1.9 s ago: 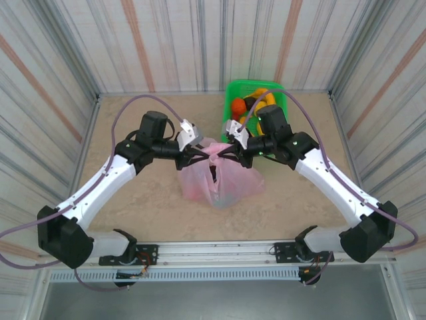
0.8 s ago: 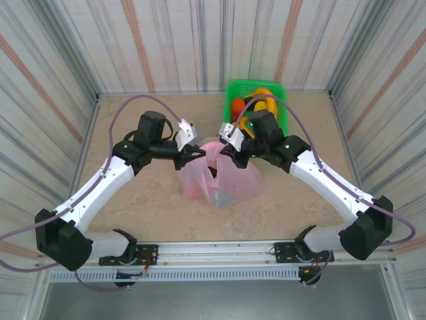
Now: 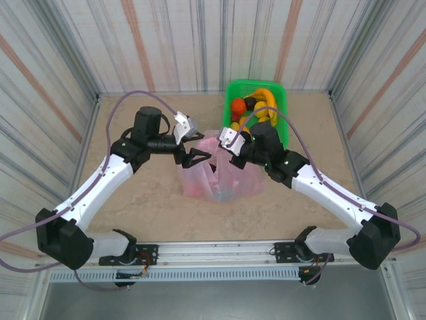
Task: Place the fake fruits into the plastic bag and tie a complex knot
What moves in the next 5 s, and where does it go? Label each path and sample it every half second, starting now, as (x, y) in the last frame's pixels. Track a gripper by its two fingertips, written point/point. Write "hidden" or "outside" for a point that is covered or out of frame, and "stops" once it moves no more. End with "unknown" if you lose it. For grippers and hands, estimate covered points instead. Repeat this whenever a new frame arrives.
robot's left gripper: (203, 138)/(210, 156) (209, 140)/(215, 155) (212, 147)/(212, 147) (213, 148)/(213, 148) (211, 143)/(214, 151) (203, 146)/(206, 152) (207, 151)/(207, 151) (210, 149)/(210, 149) (216, 153)/(217, 153) (219, 154)/(221, 159) (192, 144)/(202, 159)
robot's right gripper: (220, 145)/(220, 145) (219, 147)/(219, 147) (221, 153)/(224, 145) (218, 154)/(223, 138) (217, 150)/(217, 150) (218, 146)/(218, 146) (219, 136)/(219, 136) (220, 133)/(220, 133) (218, 136)/(218, 136) (213, 135)/(213, 135) (213, 137)/(213, 137)

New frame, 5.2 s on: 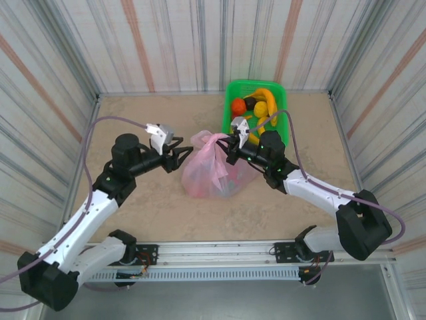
robot's left gripper: (183, 140)/(192, 149) (200, 148)/(209, 155) (205, 149)/(215, 156) (205, 149)/(215, 155) (201, 147)/(213, 155) (173, 141)/(188, 150) (175, 137)/(180, 131) (193, 145)/(195, 137) (198, 143)/(199, 138) (199, 140)/(199, 140) (201, 142)/(201, 142)
robot's right gripper: (213, 138)/(213, 138) (212, 139)/(212, 139) (207, 141)/(207, 141) (202, 138)/(202, 138) (202, 138)/(202, 138) (203, 139)/(203, 139) (203, 139)/(203, 139) (203, 139)/(203, 139) (203, 139)/(203, 139) (202, 140)/(202, 140) (203, 142)/(206, 139)

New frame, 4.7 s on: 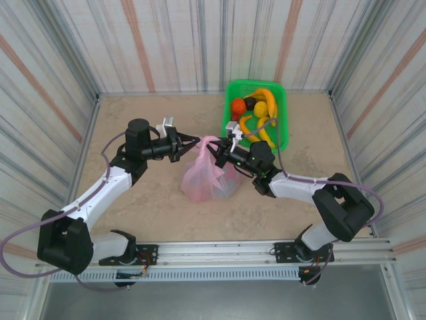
robot's left gripper: (199, 141)/(199, 140) (202, 143)/(202, 142) (203, 142)/(203, 142) (203, 143)/(203, 143) (203, 143)/(203, 143) (204, 143)/(204, 143) (204, 143)/(204, 143) (204, 143)/(204, 143) (203, 142)/(203, 142) (193, 139)/(193, 139) (178, 138)/(178, 138)
robot's right gripper: (202, 140)/(202, 140) (206, 144)/(211, 138) (218, 154)/(232, 138) (227, 158)/(238, 149) (216, 167)/(225, 162) (215, 163)/(224, 159) (214, 157)/(222, 152) (215, 151)/(218, 149) (219, 150)/(219, 150) (233, 151)/(233, 151) (248, 152)/(248, 152)

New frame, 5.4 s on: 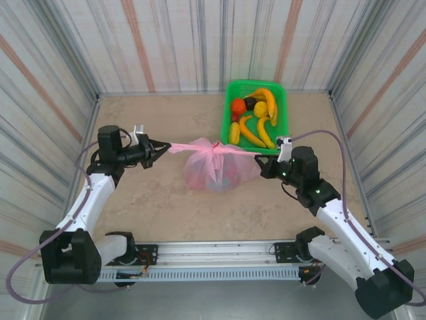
pink plastic bag: (218, 166) (219, 170) (219, 171) (219, 171) (219, 174) stops
robot's left gripper: (169, 145)/(169, 145) (164, 157)/(164, 157) (164, 163)/(164, 163) (164, 163)/(164, 163) (155, 157)/(158, 150) (137, 148)/(144, 140) (112, 154)/(131, 142) (115, 157)/(137, 149) (121, 153)/(143, 149) (127, 150)/(149, 149) (130, 152)/(152, 151)
robot's right gripper: (257, 157)/(257, 157) (265, 167)/(265, 167) (266, 172)/(266, 172) (265, 171)/(265, 171) (268, 162)/(276, 164) (279, 145)/(298, 150) (295, 145)/(317, 153) (291, 149)/(313, 155) (287, 148)/(308, 152) stops

